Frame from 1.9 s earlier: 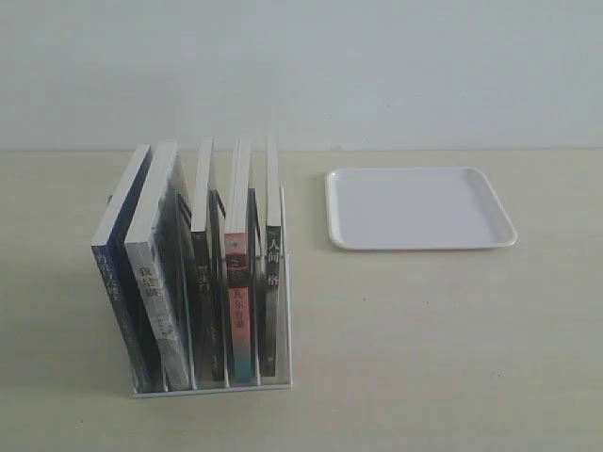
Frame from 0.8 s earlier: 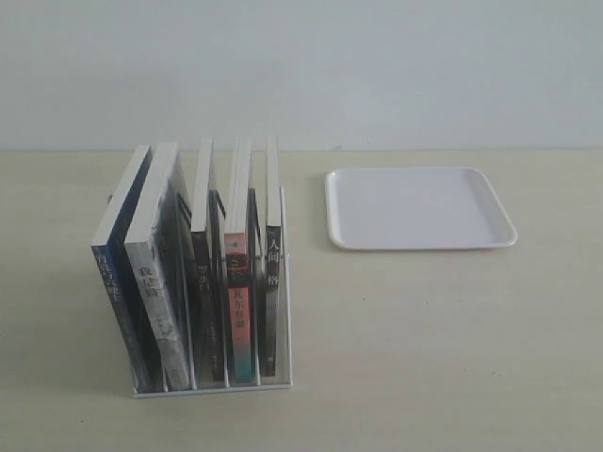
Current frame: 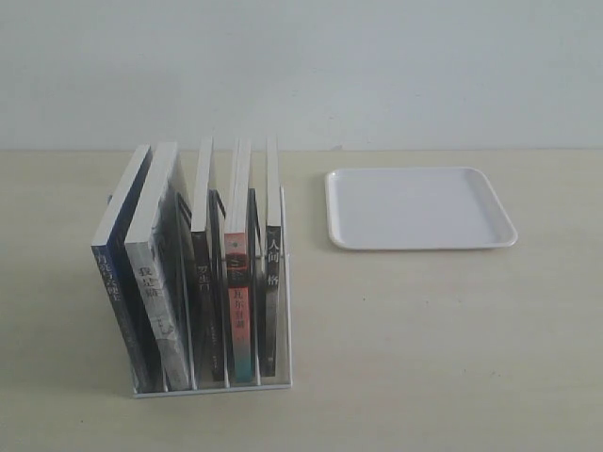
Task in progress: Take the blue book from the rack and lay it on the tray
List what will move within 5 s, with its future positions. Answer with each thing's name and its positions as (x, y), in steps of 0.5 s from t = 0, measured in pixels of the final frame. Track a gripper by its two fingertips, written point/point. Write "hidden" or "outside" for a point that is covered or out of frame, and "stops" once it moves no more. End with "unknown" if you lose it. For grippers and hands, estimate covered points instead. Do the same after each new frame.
blue book: (129, 266) (129, 266) (129, 266) (129, 266) (129, 266) (129, 266) (129, 266) (131, 266) (134, 266) (136, 266) (114, 266)
thin black book: (272, 256) (272, 256) (272, 256) (272, 256) (272, 256) (272, 256) (272, 256) (274, 256) (279, 256) (284, 250) (265, 166)
pink and teal book: (240, 260) (240, 260) (240, 260) (240, 260) (240, 260) (240, 260) (240, 260) (241, 260) (243, 260) (244, 260) (220, 259)
white and grey book: (162, 264) (162, 264) (162, 264) (162, 264) (162, 264) (162, 264) (162, 264) (164, 264) (167, 264) (168, 264) (147, 266)
dark brown book: (207, 259) (207, 259) (207, 259) (207, 259) (207, 259) (207, 259) (207, 259) (209, 259) (211, 259) (213, 259) (184, 261)
robot's right gripper: outside outside outside outside (547, 142)/(547, 143) (379, 106)/(379, 106) (265, 162)/(302, 166) (250, 194)/(279, 196) (258, 223)/(286, 225) (267, 225)/(280, 225) (248, 134)/(262, 136)

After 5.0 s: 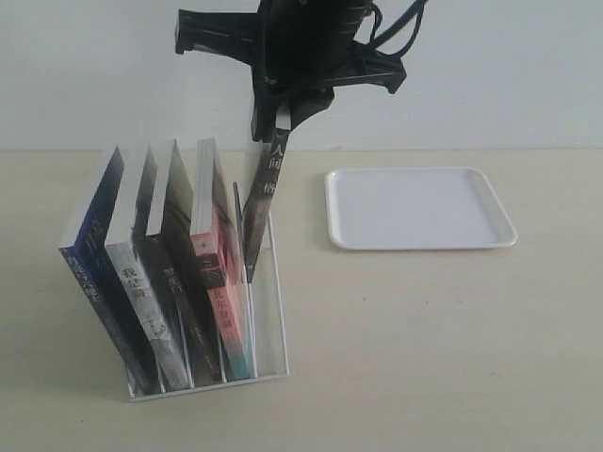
thin black book: (265, 166) (264, 171) (262, 202) (267, 250) (253, 249) (260, 249) (263, 249) stops
robot's right gripper: (248, 134)/(262, 136) (244, 137)/(258, 139) (247, 184)/(260, 184) (247, 224)/(260, 224) (218, 181)/(248, 182) (239, 47)/(240, 47) (169, 150)/(215, 155) (174, 182)/(218, 186) (164, 152)/(210, 155) (172, 179)/(215, 179) (196, 230)/(237, 226)

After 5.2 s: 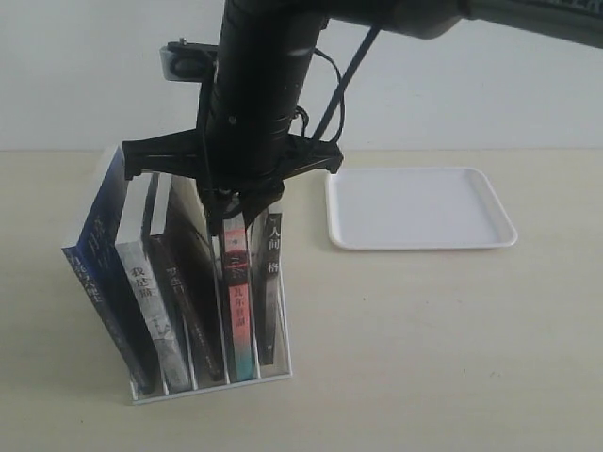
pink and teal book: (236, 258) (239, 241) (243, 215) (243, 218) (244, 233) (244, 247) (242, 255) (237, 255) stops
robot's right gripper: (200, 232)/(228, 230) (208, 230)/(231, 228) (212, 172)/(237, 172) (212, 172)/(238, 172) (213, 173)/(238, 171) (215, 222)/(238, 219) (195, 208)/(234, 204) (193, 129)/(241, 129) (189, 125)/(238, 126) (156, 121)/(202, 122) (159, 154)/(159, 154)

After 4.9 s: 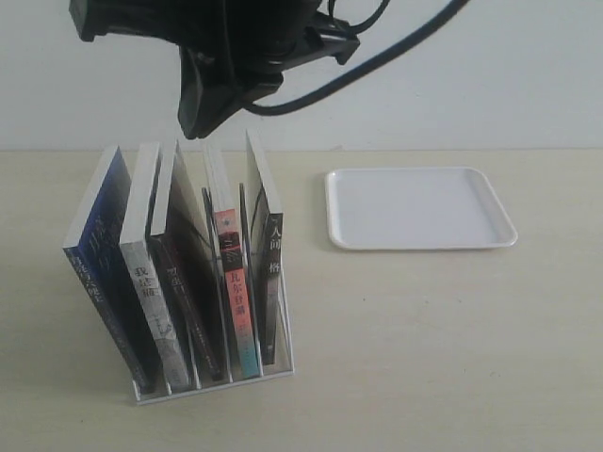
blue book: (117, 266) (117, 266) (117, 266) (117, 266) (117, 266) (117, 266) (122, 266) (127, 264) (123, 116) (152, 42) hidden
robot's right gripper: (175, 129)/(176, 129) (24, 183)/(24, 183) (17, 159)/(18, 159) outside/(46, 159) outside/(65, 181) (47, 221)/(109, 218) (64, 245)/(99, 243) (80, 244)/(101, 242) (72, 30)/(96, 34) outside outside

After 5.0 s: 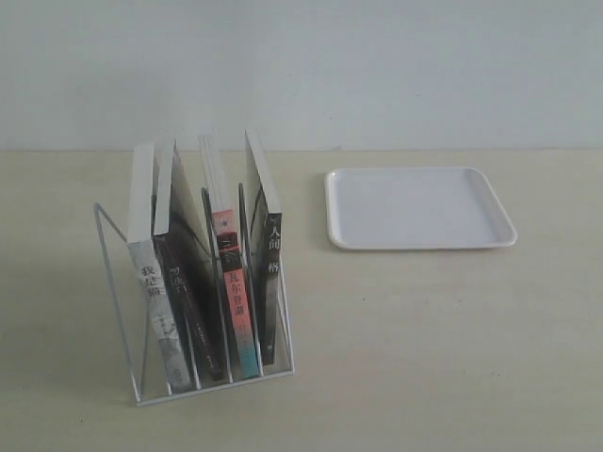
blue book: hidden hidden (595, 33) (511, 88) (475, 131) (461, 159) (454, 173) (445, 178) (414, 196) (405, 201) (405, 201)
robot's right gripper: outside outside outside (498, 68)/(511, 59) (432, 118)/(441, 110) (419, 141)/(427, 133) (420, 148)/(427, 141) (400, 154)/(422, 133) (364, 123)/(403, 92) (391, 97)/(392, 97) (408, 58)/(408, 58)

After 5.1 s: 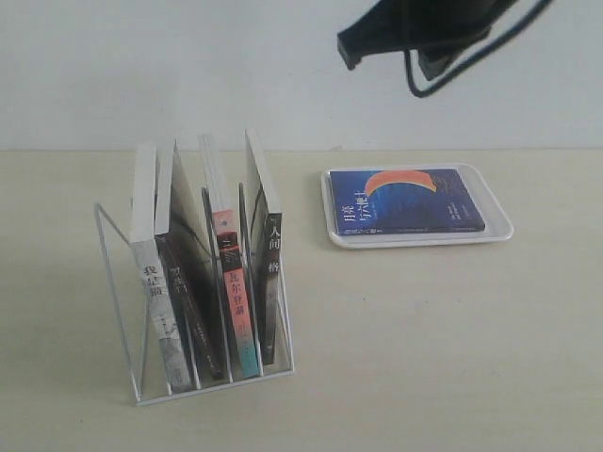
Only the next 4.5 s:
robot's right gripper: (426, 69)/(426, 69) (482, 98)/(483, 98) (496, 86)/(496, 86) outside outside outside outside outside outside outside

